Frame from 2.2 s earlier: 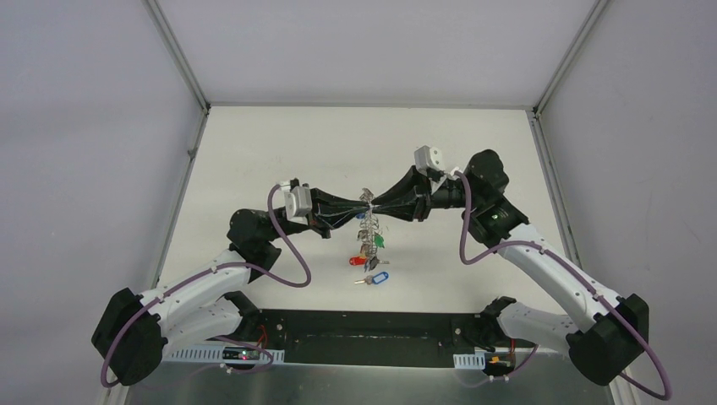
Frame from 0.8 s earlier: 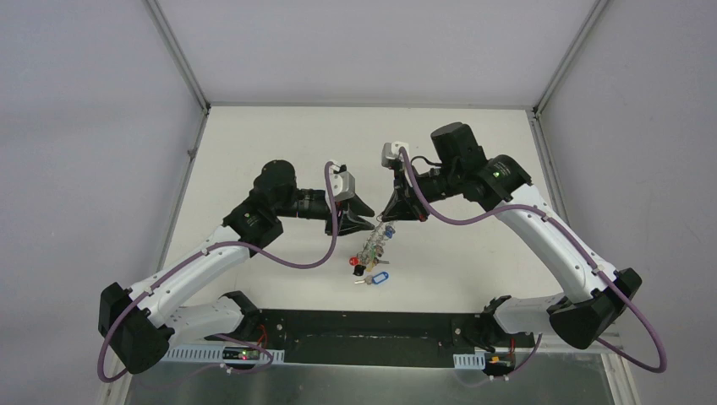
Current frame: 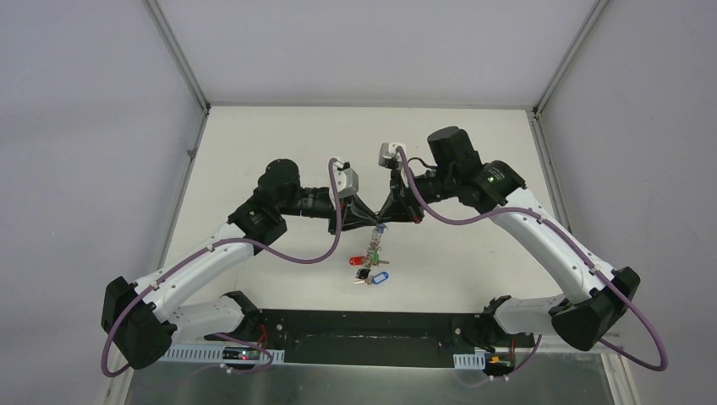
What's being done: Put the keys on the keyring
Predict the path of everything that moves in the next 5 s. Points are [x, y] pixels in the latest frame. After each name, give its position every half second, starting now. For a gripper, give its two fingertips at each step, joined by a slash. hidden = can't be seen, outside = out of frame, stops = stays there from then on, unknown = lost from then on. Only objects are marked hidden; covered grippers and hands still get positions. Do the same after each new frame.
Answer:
large metal keyring with tagged keys: [374, 246] [375, 236] [373, 235] [370, 233] [369, 231] [371, 231] [370, 231] [363, 232] [357, 230] [350, 229] [355, 233]
robot's left gripper: [379, 217]/[379, 220] [368, 212]/[369, 226] [361, 212]/[364, 226] [363, 209]/[364, 217] [367, 208]/[367, 210] [367, 206]/[368, 211] [366, 208]/[366, 208] [365, 213]/[365, 213] [359, 209]/[359, 209] [353, 210]/[353, 210] [353, 214]/[353, 214]
robot's right gripper: [377, 219]/[377, 219] [374, 218]/[374, 218] [369, 212]/[369, 212] [369, 213]/[369, 213] [369, 212]/[369, 212] [369, 211]/[369, 211] [369, 212]/[369, 212] [368, 219]/[369, 202] [371, 215]/[373, 194] [360, 215]/[361, 202] [352, 218]/[353, 213]

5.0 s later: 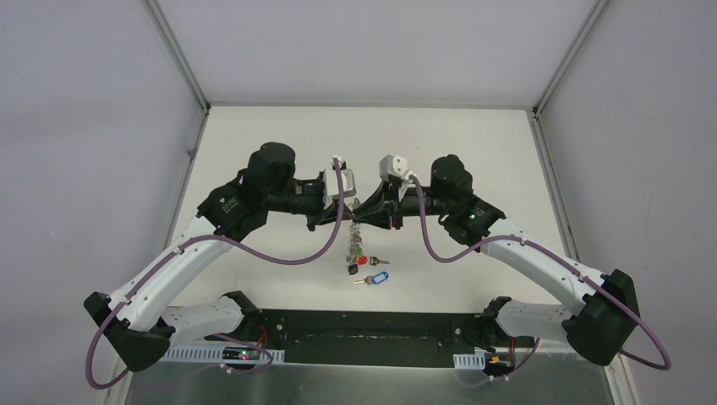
large metal keyring with tagged keys: [355, 234] [357, 238] [356, 234] [355, 232] [355, 231] [353, 231] [344, 234] stops
robot's left gripper: [353, 214]/[353, 214] [349, 201]/[352, 218] [350, 206]/[353, 214] [353, 206]/[354, 209] [356, 207]/[356, 207] [352, 208]/[352, 208] [341, 210]/[341, 210] [340, 213]/[340, 213] [340, 214]/[340, 214] [339, 210]/[339, 216] [329, 213]/[335, 227]
robot's right gripper: [352, 218]/[352, 214] [355, 216]/[355, 216] [356, 213]/[356, 213] [356, 211]/[356, 211] [357, 220]/[357, 207] [358, 218]/[364, 190] [350, 212]/[351, 200] [340, 214]/[340, 211] [339, 216]/[339, 211] [338, 216]/[338, 216] [343, 220]/[343, 220]

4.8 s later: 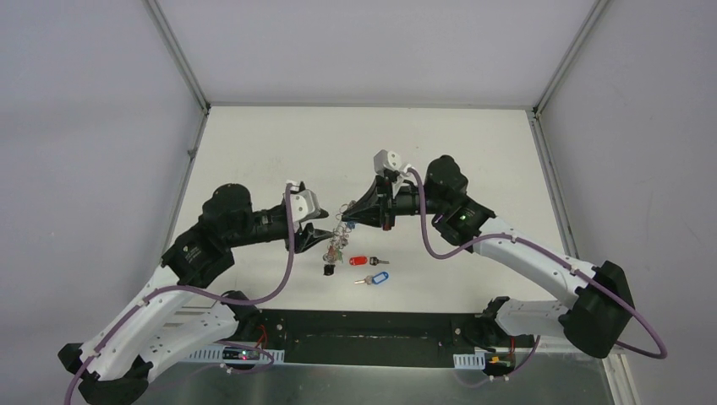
robot's left gripper: [329, 213]/[334, 230] [339, 210]/[342, 218] [345, 215]/[345, 215] [346, 207]/[346, 207] [341, 210]/[341, 210] [340, 212]/[340, 212] [340, 210]/[340, 214] [327, 214]/[332, 232] [341, 216]/[343, 221] [347, 217]/[348, 222] [348, 220]/[348, 220]
robot's right gripper: [341, 217]/[341, 217] [343, 223]/[343, 223] [345, 220]/[345, 218] [346, 218]/[347, 199] [342, 209]/[343, 202] [339, 214]/[339, 210] [339, 214]/[339, 214] [344, 218]/[344, 218] [348, 224]/[348, 224] stops

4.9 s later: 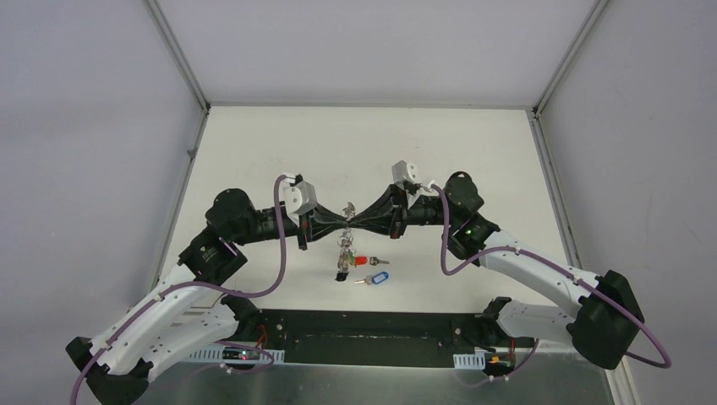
robot's left gripper: [348, 220]/[348, 220] [344, 219]/[345, 224] [345, 217]/[347, 223] [348, 221]/[348, 221] [349, 221]/[349, 221] [345, 220]/[345, 220] [338, 214]/[338, 214] [332, 213]/[332, 213] [331, 221]/[331, 221] stops
robot's right gripper: [349, 222]/[349, 222] [349, 222]/[349, 222] [349, 222]/[349, 222] [349, 221]/[349, 221] [349, 221]/[349, 221] [353, 232]/[354, 201] [360, 226]/[367, 189] [362, 229]/[369, 192] [360, 232]/[369, 199] [352, 243]/[359, 217] [346, 230]/[356, 217]

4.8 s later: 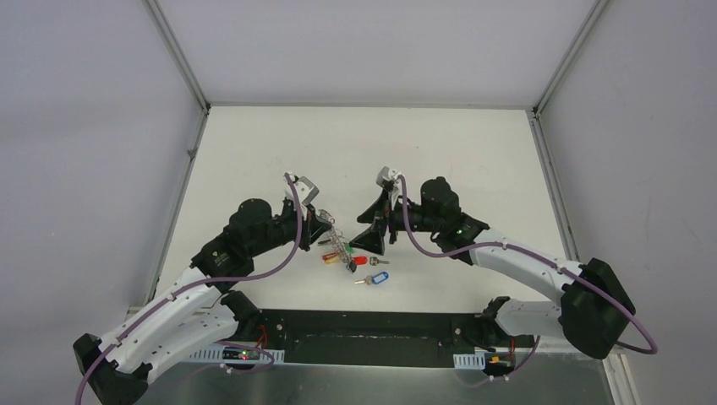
large metal keyring with tagged keys: [336, 239] [334, 249] [332, 255] [332, 255] [332, 256] [332, 256] [333, 255] [333, 253] [333, 251] [334, 249] [341, 243]
robot's left gripper: [330, 223]/[330, 223] [326, 232]/[326, 232] [324, 239]/[324, 239] [324, 240]/[324, 240] [323, 240]/[323, 240] [322, 239]/[322, 239] [321, 240]/[321, 240] [320, 240]/[320, 240] [313, 234]/[326, 246] [307, 221]/[319, 239] [316, 219]/[324, 236]
robot's right gripper: [349, 242]/[357, 221] [346, 216]/[359, 213] [339, 231]/[347, 238] [335, 243]/[341, 249] [334, 246]/[338, 251] [331, 242]/[332, 243] [329, 240]/[329, 240] [332, 238]/[332, 238] [333, 238]/[333, 238] [333, 232]/[333, 232] [341, 228]/[341, 228]

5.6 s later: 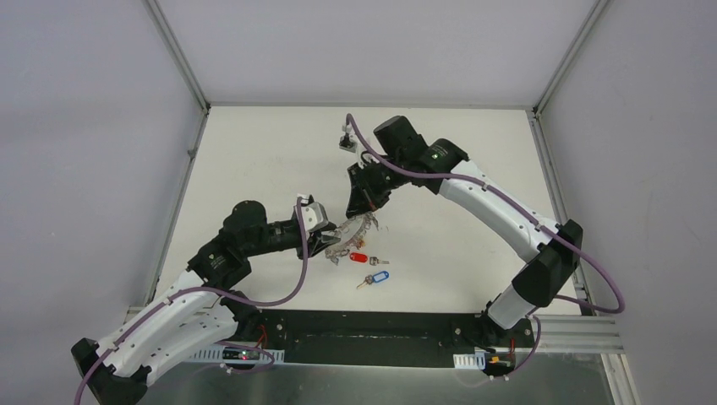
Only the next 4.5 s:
large metal keyring with tagged keys: [352, 235] [354, 247] [355, 256] [355, 258] [354, 261] [356, 261] [360, 262] stops
robot's left gripper: [337, 226]/[340, 237] [334, 219]/[339, 232] [341, 231]/[345, 239] [352, 235]/[353, 241] [352, 235]/[353, 240] [353, 235]/[354, 236] [359, 237]/[360, 239] [360, 236]/[360, 236] [354, 236]/[354, 236] [355, 229]/[358, 240]
robot's right gripper: [348, 214]/[348, 214] [354, 233]/[354, 233] [353, 235]/[353, 235] [352, 239]/[352, 239] [354, 234]/[354, 234] [354, 233]/[354, 233] [357, 235]/[357, 235] stops

